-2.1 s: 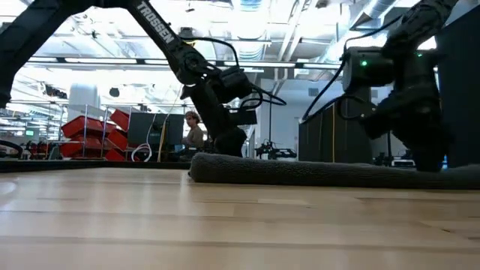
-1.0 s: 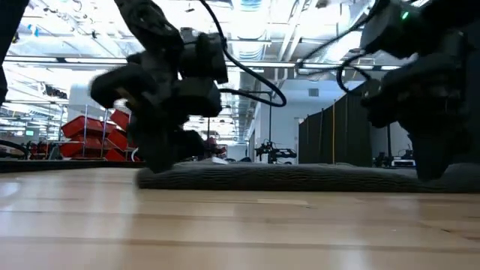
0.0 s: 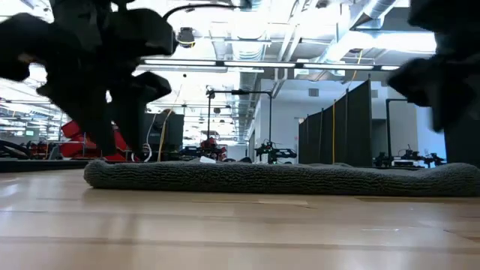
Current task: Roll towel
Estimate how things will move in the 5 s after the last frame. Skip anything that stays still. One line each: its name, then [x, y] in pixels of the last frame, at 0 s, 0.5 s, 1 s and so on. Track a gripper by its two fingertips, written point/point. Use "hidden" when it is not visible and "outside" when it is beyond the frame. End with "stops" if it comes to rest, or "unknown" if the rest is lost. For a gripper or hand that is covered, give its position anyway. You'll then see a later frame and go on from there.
gray towel: [283, 178] [283, 179] [281, 180] [258, 160] [240, 151] [244, 161] [248, 153] [244, 163] [244, 161] [240, 162] [240, 171]
left gripper: [110, 156]/[141, 159] [77, 181]/[110, 169] [73, 191]/[101, 175] [33, 158]/[57, 151] [0, 139]/[19, 138] [0, 162]/[9, 158] [10, 155]/[24, 153] [19, 150]/[37, 150] [5, 153]/[21, 153] [0, 155]/[10, 154] [4, 170]/[24, 167]
right gripper: [438, 132]/[478, 139] [400, 164]/[438, 175] [445, 176]/[476, 195] outside outside outside [461, 151]/[478, 151] [455, 156]/[478, 157] [460, 152]/[478, 152] [457, 144]/[473, 145] [448, 156]/[469, 159]

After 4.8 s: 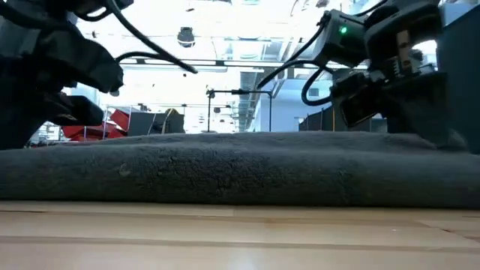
left gripper: [0, 169]/[19, 165] [11, 173]/[31, 170] [60, 168]/[75, 165] [59, 175]/[73, 171] [23, 173]/[41, 167] [37, 144]/[54, 141] [102, 103]/[111, 98] [144, 99]/[150, 95] [161, 120]/[168, 116] [179, 124]/[186, 120] [198, 123]/[205, 119]
right gripper: [444, 153]/[463, 155] [454, 161]/[478, 164] [461, 173]/[478, 176] [461, 176]/[478, 180] [465, 157]/[478, 161] [450, 133]/[476, 148] [360, 88]/[373, 91] [310, 29]/[319, 28] [211, 122]/[223, 122] [207, 160]/[218, 163] [229, 175]/[239, 180]

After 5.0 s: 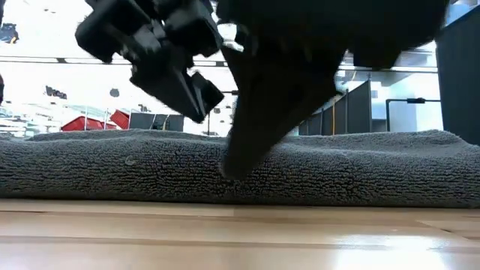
gray towel: [240, 169] [240, 171] [239, 167] [228, 162] [218, 157] [210, 152] stops
left gripper: [198, 123]/[205, 119] [187, 160]/[203, 158] [171, 159]/[187, 158] outside outside outside outside [34, 49]/[43, 43] [58, 83]/[69, 79] [28, 123]/[41, 115] [0, 146]/[16, 135]
right gripper: [229, 175]/[239, 180] [234, 180]/[223, 205] [234, 184]/[227, 202] [226, 176]/[219, 189] [218, 168]/[211, 177] [214, 161]/[208, 167] [224, 161]/[222, 167] [232, 161]/[231, 167] [239, 162]/[241, 168] [236, 156]/[238, 161] [232, 150]/[233, 153]

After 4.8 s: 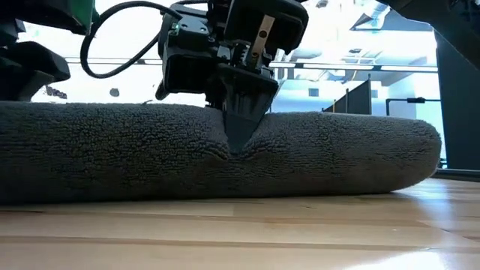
left gripper: [0, 146]/[15, 135] [0, 145]/[16, 135] [0, 144]/[18, 135] [0, 143]/[19, 135] outside outside [65, 65]/[78, 62] [86, 131]/[109, 129] [81, 140]/[109, 131] [38, 140]/[74, 130] [8, 138]/[43, 132]
right gripper: [233, 151]/[235, 155] [231, 149]/[232, 150] [228, 146]/[228, 144] [224, 145]/[223, 141] [218, 148]/[216, 145] [219, 148]/[218, 146] [219, 148]/[218, 146] [220, 148]/[218, 146] [222, 139]/[221, 132] [222, 129]/[223, 119] [236, 128]/[268, 121]

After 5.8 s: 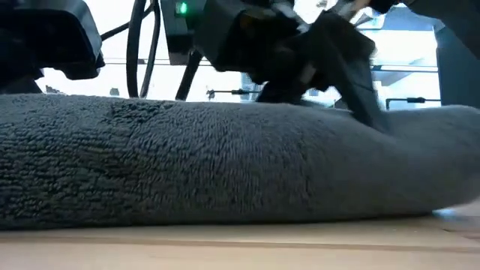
gray towel: [233, 163] [240, 101] [236, 161] [239, 184] [238, 191] [237, 173] [239, 147] [239, 152] [236, 190] [235, 193] [233, 187]
right gripper: [274, 135]/[389, 135] outside [277, 124]/[383, 120] [280, 153]/[369, 155] [286, 166]/[366, 169] [296, 157]/[380, 159] [308, 141]/[400, 141] [323, 142]/[420, 142] [331, 166]/[421, 167] [327, 171]/[410, 173] [349, 165]/[431, 165]

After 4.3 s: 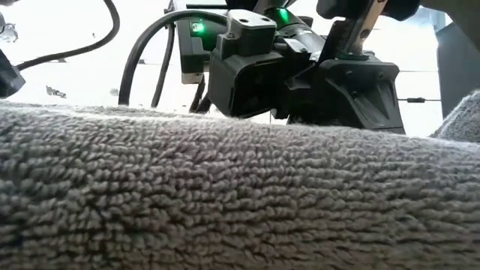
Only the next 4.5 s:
gray towel: [236, 195] [234, 190] [233, 187] [230, 182] [230, 178] [233, 176] [236, 175] [238, 174] stops
left gripper: outside outside outside outside outside outside [0, 161]/[15, 157] [0, 161]/[18, 157] [0, 161]/[21, 157] [0, 164]/[34, 160]
right gripper: [319, 174]/[401, 176] [340, 168]/[423, 168] [349, 169]/[424, 170] [349, 171]/[419, 174] [350, 165]/[420, 166] [353, 155]/[424, 154] [356, 145]/[427, 141] [323, 96]/[371, 92] [281, 37]/[301, 34] [202, 80]/[217, 86]

